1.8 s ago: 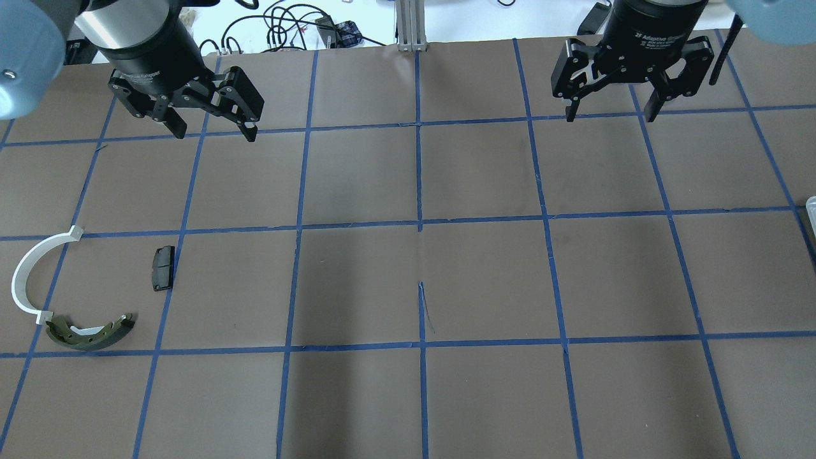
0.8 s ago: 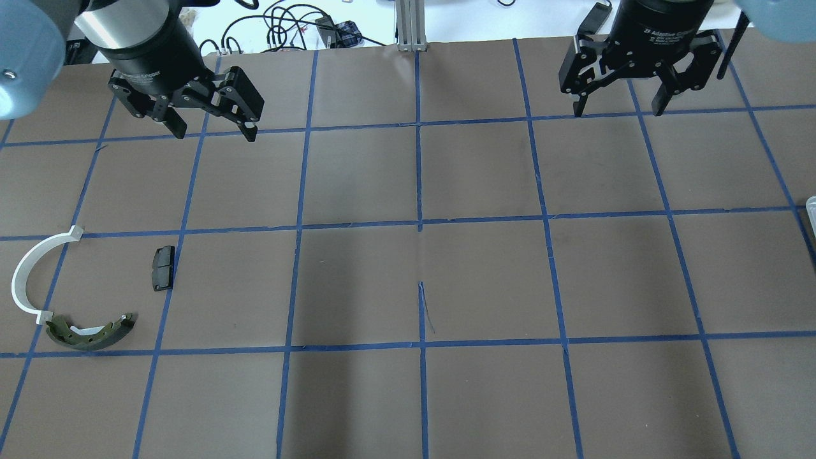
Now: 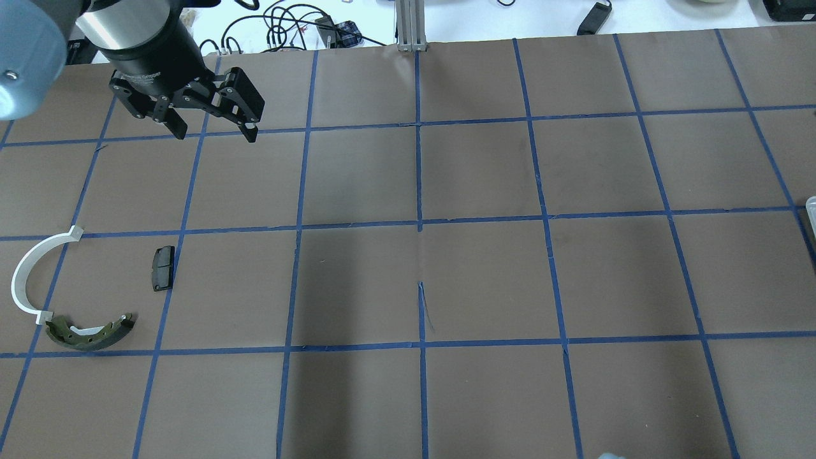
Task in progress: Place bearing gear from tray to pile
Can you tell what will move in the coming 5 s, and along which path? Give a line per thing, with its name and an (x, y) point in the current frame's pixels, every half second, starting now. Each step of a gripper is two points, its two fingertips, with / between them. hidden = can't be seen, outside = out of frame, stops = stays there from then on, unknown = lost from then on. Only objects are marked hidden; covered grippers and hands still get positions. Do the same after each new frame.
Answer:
robot's right gripper: outside outside outside outside outside outside outside outside outside (734, 184)/(753, 184) (547, 175)/(562, 180)

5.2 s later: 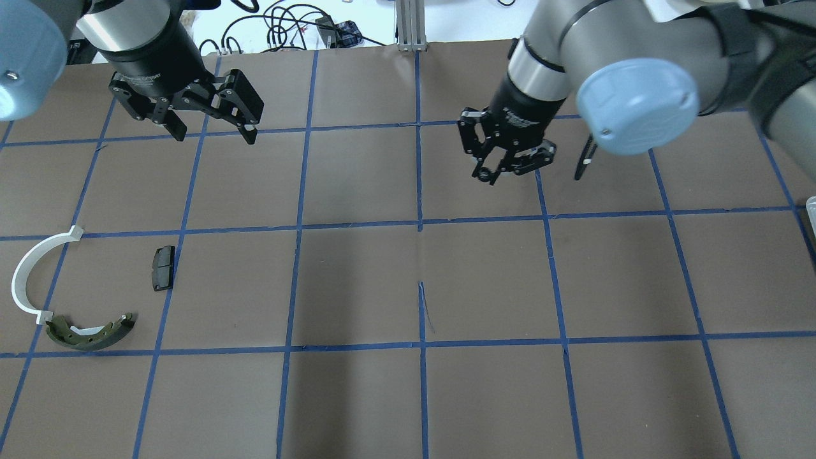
small black bearing gear: (485, 175) (394, 218) (379, 229) (372, 236) (370, 238) (370, 238) (370, 238) (370, 238) (363, 235) (341, 223) (226, 213)
robot's left gripper: (187, 136)/(252, 139) (188, 136)/(253, 138) (185, 136)/(250, 139) (221, 145)/(281, 148) (313, 187)/(365, 189) (345, 231)/(391, 233) (351, 238)/(395, 239) (354, 241)/(394, 242) (367, 239)/(382, 240) (339, 224)/(351, 225) (226, 212)/(238, 214)
robot's right gripper: (479, 175)/(492, 181) (385, 217)/(397, 221) (364, 222)/(395, 233) (469, 174)/(525, 184) (685, 151)/(754, 142) outside outside outside outside outside outside

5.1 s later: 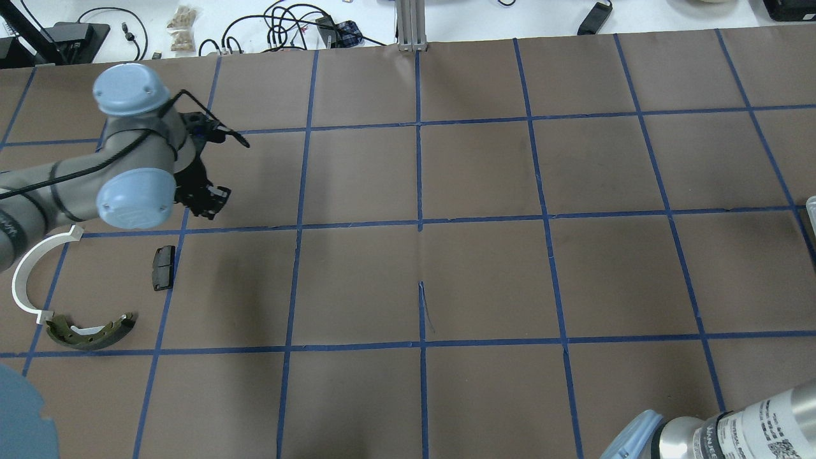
small black bearing gear: (205, 212) (124, 237) (115, 254) (120, 259) stops
small black bearing gear: hidden hidden hidden hidden hidden hidden hidden hidden (685, 181) (510, 180) (421, 195)
robot's left gripper: (203, 213)/(215, 216) (114, 238)/(124, 240) (111, 254)/(121, 256) (107, 255)/(128, 260) (106, 255)/(133, 261) (104, 252)/(133, 257) (117, 230)/(153, 237) (161, 216)/(203, 221) (211, 213)/(259, 213) (235, 214)/(283, 212) (239, 209)/(288, 206)
robot's right gripper: outside outside outside outside outside outside outside outside (687, 182)/(696, 184) (488, 174)/(496, 178) (403, 199)/(411, 203)

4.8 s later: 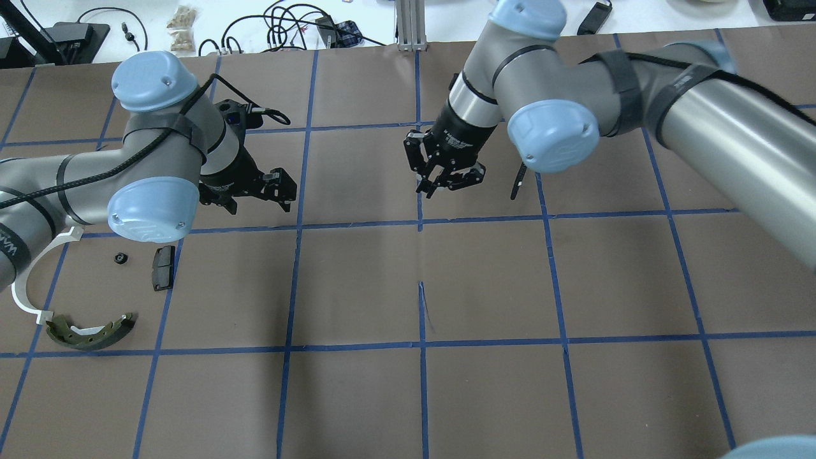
small black bearing gear: (425, 189) (415, 206) (406, 222) (404, 226) (404, 226) (404, 226) (404, 226) (404, 226) (329, 210) (226, 205) (145, 218)
robot's left gripper: (237, 210)/(286, 208) (242, 211)/(290, 208) (260, 213)/(308, 208) (332, 209)/(378, 208) (376, 205)/(417, 215) (388, 217)/(424, 227) (398, 221)/(417, 226) (402, 226)/(407, 227) (342, 208)/(348, 209) (210, 202)/(216, 203) (132, 219)/(138, 221)
robot's right gripper: (422, 190)/(429, 194) (385, 179)/(414, 193) (468, 113)/(520, 134) (586, 102)/(656, 112) (596, 96)/(668, 98) (593, 85)/(665, 86) (574, 77)/(643, 77) (568, 79)/(636, 78) stops

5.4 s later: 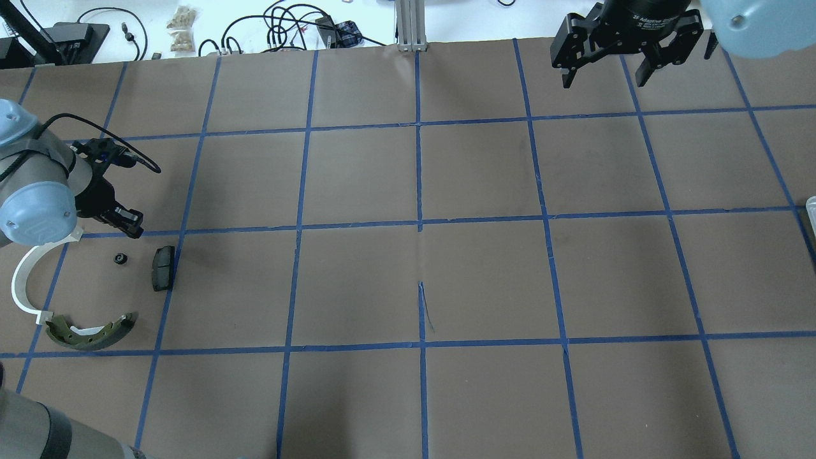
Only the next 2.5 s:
robot's left gripper: (133, 232)/(138, 233) (128, 239)/(147, 243) (142, 192)/(187, 201) (216, 118)/(275, 129) (181, 114)/(246, 125) (157, 139)/(224, 137)

